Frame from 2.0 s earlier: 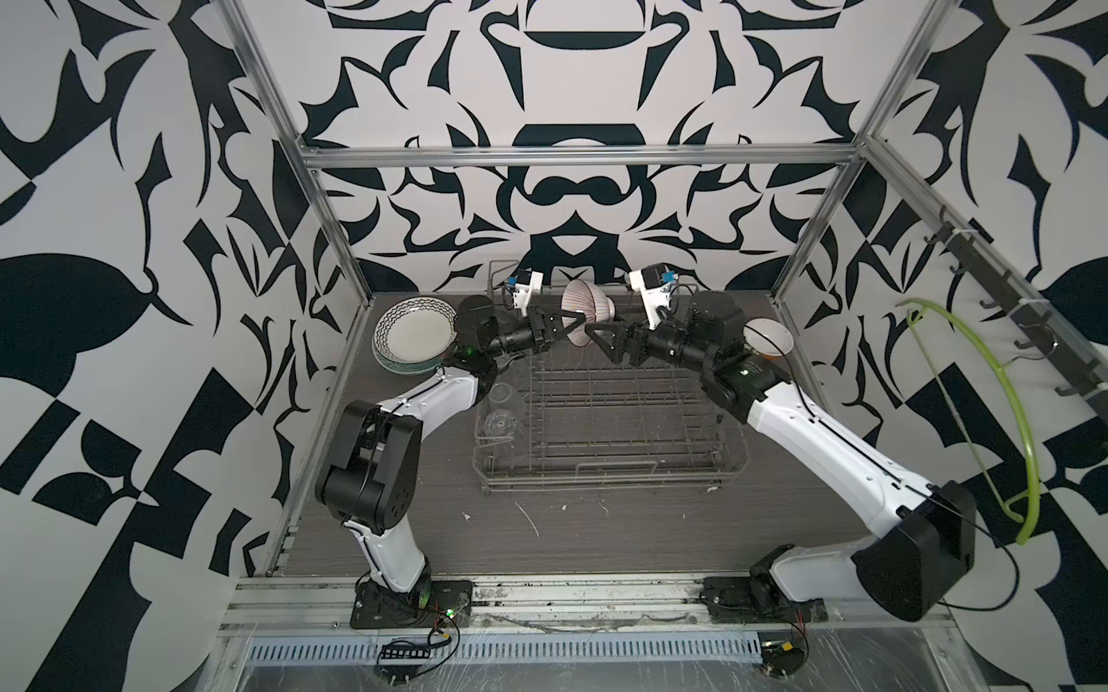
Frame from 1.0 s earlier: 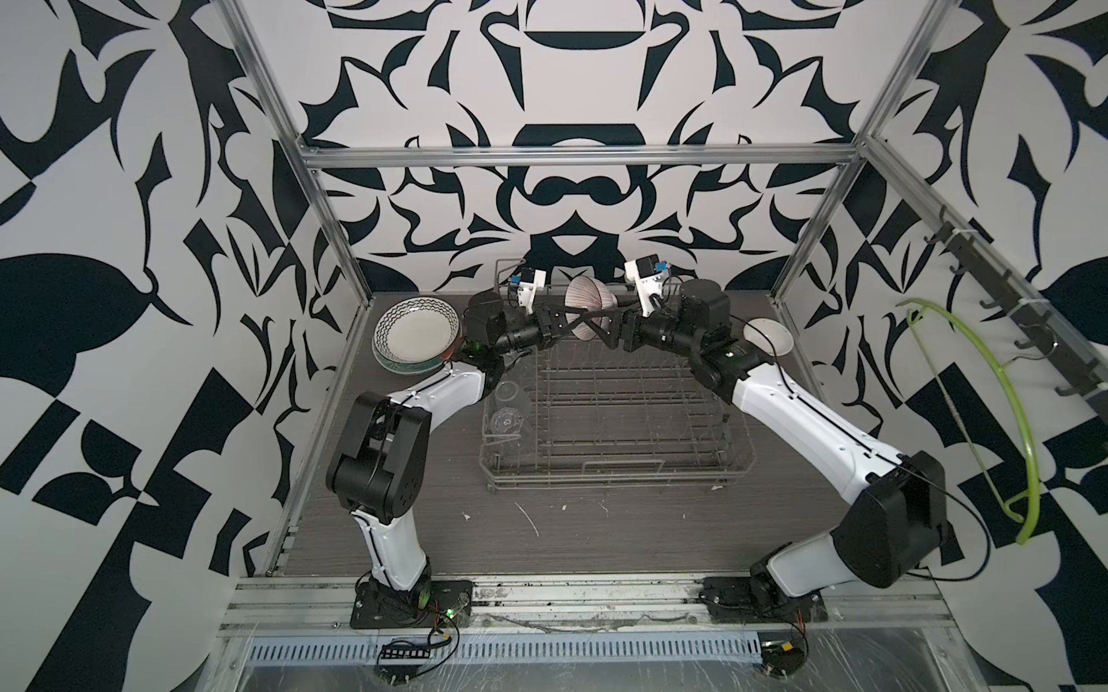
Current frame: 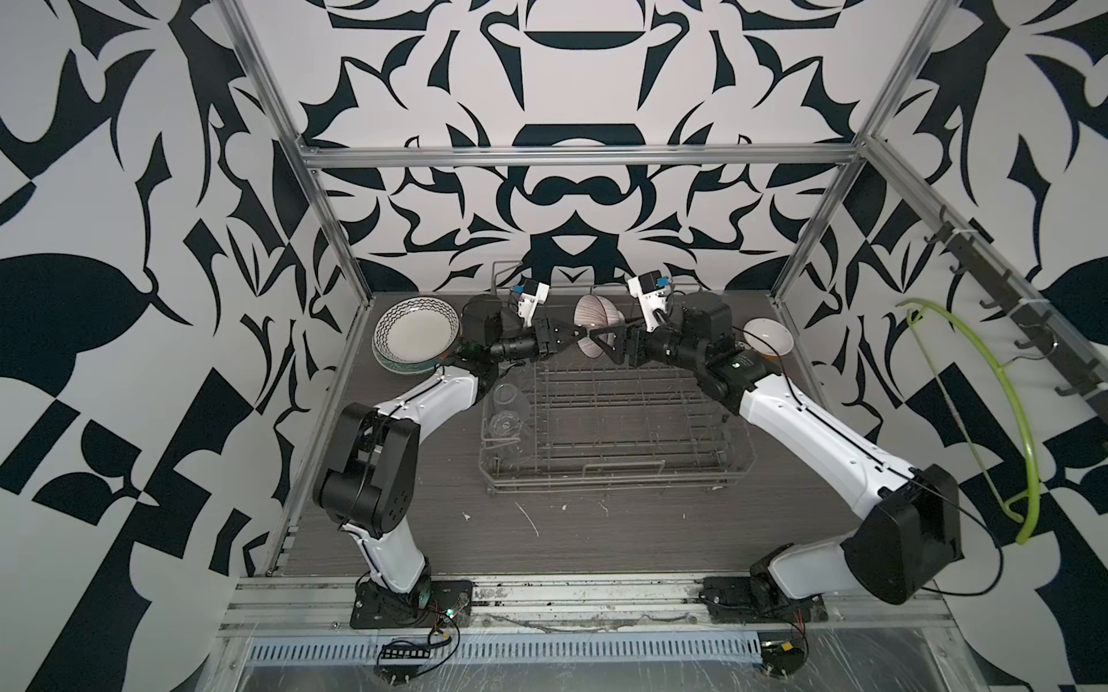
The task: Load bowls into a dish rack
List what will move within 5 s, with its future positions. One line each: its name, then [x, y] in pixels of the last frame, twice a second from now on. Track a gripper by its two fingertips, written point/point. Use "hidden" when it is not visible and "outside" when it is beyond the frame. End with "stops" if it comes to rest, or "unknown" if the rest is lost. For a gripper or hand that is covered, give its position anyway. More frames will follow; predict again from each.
pink striped bowl: [597, 325] [630, 338] [668, 348] [694, 374] [694, 384] [689, 394] stops
robot's left gripper: [580, 335]/[584, 331] [567, 337]/[573, 333] [545, 320]/[554, 317] [530, 344]/[541, 341] [529, 350]/[539, 346] stops
robot's right gripper: [592, 330]/[613, 322] [615, 347]/[641, 342] [649, 359]/[680, 354] [672, 383]/[706, 379] [673, 396]/[706, 391] [668, 404]/[700, 399] [666, 403]/[699, 396] [662, 404]/[693, 395] [662, 402]/[693, 393] [663, 398]/[694, 390] [658, 393]/[693, 384]

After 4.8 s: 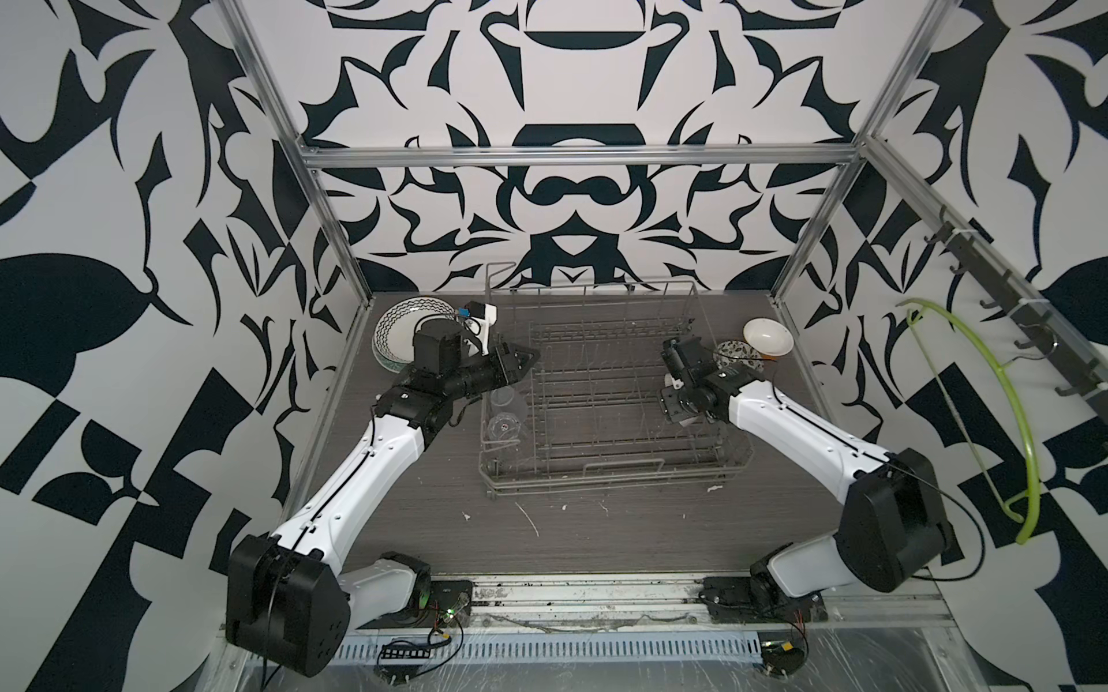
pink bowl with black-and-white floral interior: [737, 360] [737, 360] [737, 360] [737, 360] [737, 360] [736, 361] [745, 366] [784, 358] [708, 349] [652, 363] [629, 368]
robot's left gripper: [527, 357]/[538, 354] [527, 357]/[538, 353] [525, 360]/[536, 356] [517, 366]/[527, 362] [512, 370]/[525, 365] [512, 374]/[524, 369] [511, 374]/[523, 370] [514, 376]/[526, 371] [576, 378]/[591, 377] [599, 377]/[615, 377] [592, 381]/[608, 381]
robot's right gripper: [661, 402]/[693, 393] [657, 382]/[693, 374] [723, 348]/[763, 354] [763, 363]/[789, 378] [758, 361]/[774, 373] [750, 371]/[755, 375] [756, 389]/[757, 390] [807, 370]/[809, 372] [733, 344]/[736, 345] [673, 356]/[676, 356] [646, 356]/[648, 355]

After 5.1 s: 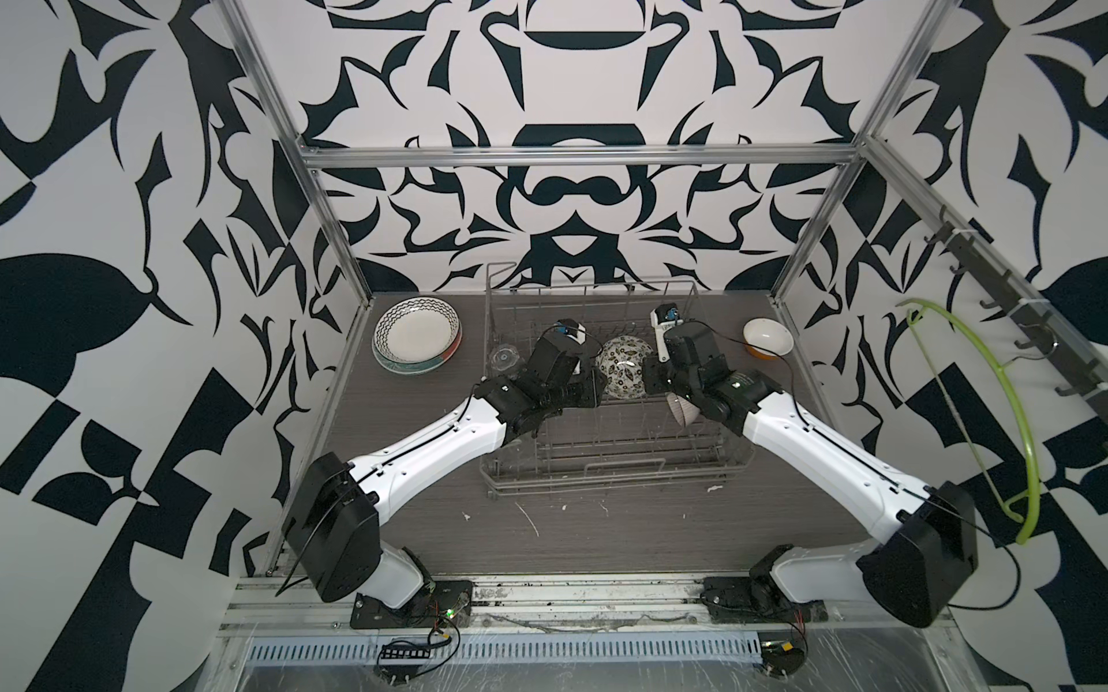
pink bowl with black-and-white floral interior: [625, 368] [617, 372] [612, 372] [615, 355] [620, 355] [620, 356] [618, 358] [618, 360] [616, 367] [603, 355] [596, 349]
robot's left gripper: [590, 380]/[606, 380] [590, 379]/[597, 378] [588, 379]/[591, 378] [597, 358]/[599, 357] [611, 358]/[613, 358] [607, 357]/[609, 357] [606, 357]/[607, 357] [605, 359]/[607, 359] [602, 365]/[603, 365] [596, 365]/[598, 364] [582, 350]/[584, 349]
robot's right gripper: [644, 357]/[646, 356] [632, 362]/[634, 362] [610, 366]/[634, 359] [604, 368]/[642, 349] [602, 364]/[640, 345] [603, 357]/[626, 347] [606, 352]/[627, 345] [605, 355]/[628, 346] [600, 364]/[627, 349] [596, 368]/[622, 351] [591, 375]/[618, 356]

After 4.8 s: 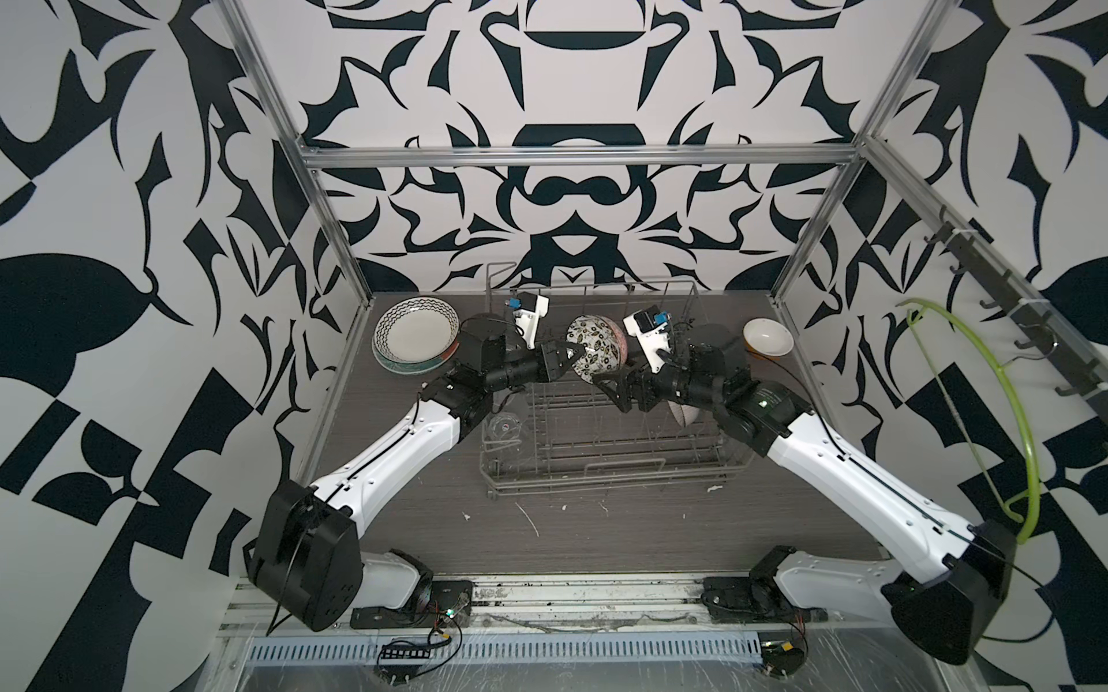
pink bowl with black-and-white floral interior: [596, 348] [596, 350] [596, 352] [600, 354] [612, 357] [623, 360] [624, 371] [623, 391] [625, 403] [627, 415] [626, 415]
robot's left gripper: [583, 350]/[585, 350] [582, 356]/[584, 356] [583, 356]/[585, 356] [584, 354]/[586, 354] [581, 357]/[587, 356] [569, 363]/[577, 363] [534, 363]/[545, 362] [527, 374]/[538, 372] [527, 375]/[538, 373] [597, 378]/[609, 379] [597, 393]/[608, 395]
robot's right gripper: [591, 376]/[618, 356] [591, 374]/[619, 355] [586, 370]/[608, 356] [588, 364]/[608, 353] [602, 364]/[623, 354] [613, 370]/[635, 362] [623, 379]/[648, 372] [618, 392]/[643, 384] [625, 384]/[646, 378] [640, 378]/[664, 374] [694, 378]/[727, 378]

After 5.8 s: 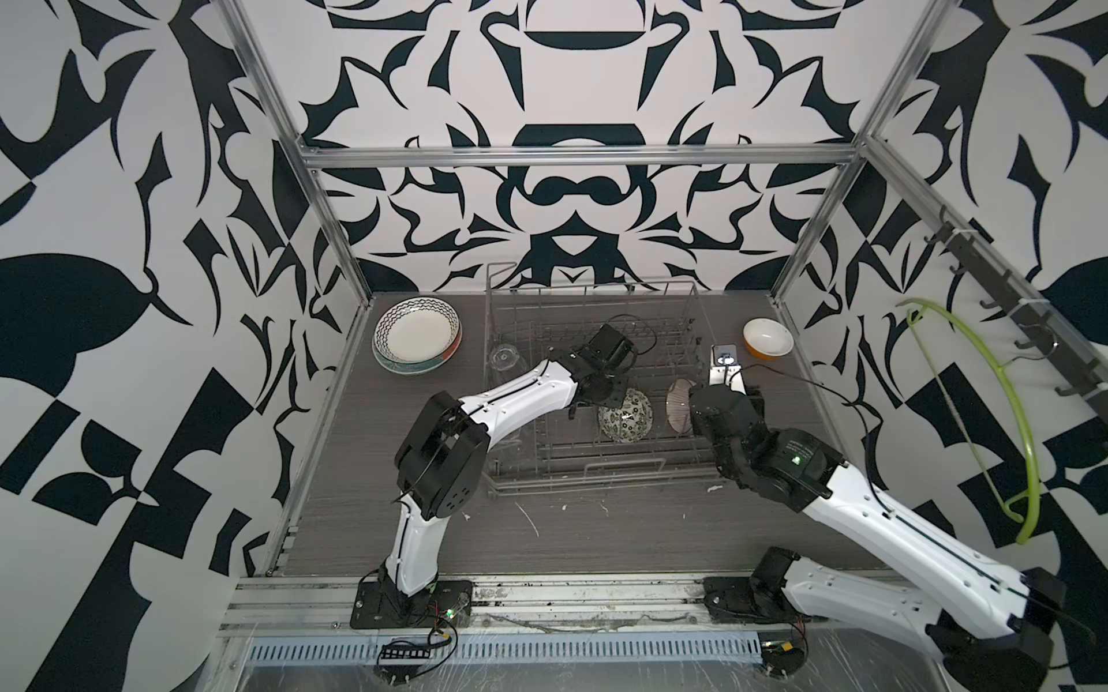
pink bowl with black-and-white floral interior: [625, 415] [625, 415] [623, 415] [613, 398] [613, 374] [623, 370] [632, 364] [635, 367] [634, 368] [637, 367] [648, 365]
robot's left gripper: [606, 392]/[616, 394] [599, 401]/[607, 404] [600, 403]/[602, 404] [587, 382]/[590, 382] [590, 369]/[593, 369] [604, 369]/[606, 369] [622, 359]/[623, 359] [621, 370]/[622, 370] [620, 371]/[620, 371] [622, 371]/[623, 371] [625, 367]/[629, 366]
robot's right gripper: [695, 384]/[730, 384] [694, 384]/[734, 384] [693, 385]/[733, 385] [678, 388]/[727, 386] [656, 377]/[702, 373] [625, 376]/[660, 367] [618, 376]/[650, 368] [617, 372]/[646, 366] [616, 366]/[637, 363] [624, 364]/[643, 362] [637, 359]/[656, 356]

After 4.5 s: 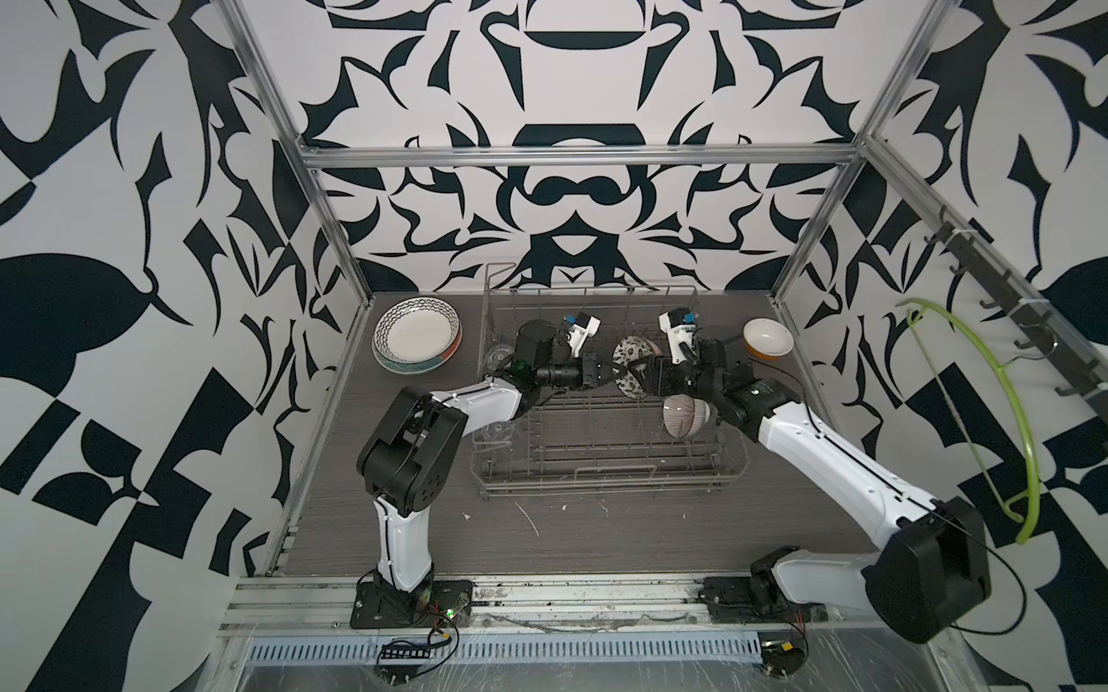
pink bowl with black-and-white floral interior: [637, 367] [648, 365] [647, 368] [645, 376] [633, 376] [626, 392] [622, 406] [620, 415] stops
robot's left gripper: [623, 371]/[624, 370] [624, 367]/[628, 366] [607, 365]/[613, 365] [575, 362]/[582, 362] [541, 371]/[552, 372] [538, 375]/[549, 376] [535, 381]/[546, 382] stops
robot's right gripper: [625, 363]/[644, 362] [637, 359]/[656, 356] [639, 360]/[658, 357] [636, 367]/[656, 365] [615, 380]/[640, 373] [618, 385]/[644, 381] [612, 395]/[637, 390] [604, 397]/[628, 392] [602, 406]/[628, 399] [601, 399]/[635, 391] [698, 349]/[735, 357]

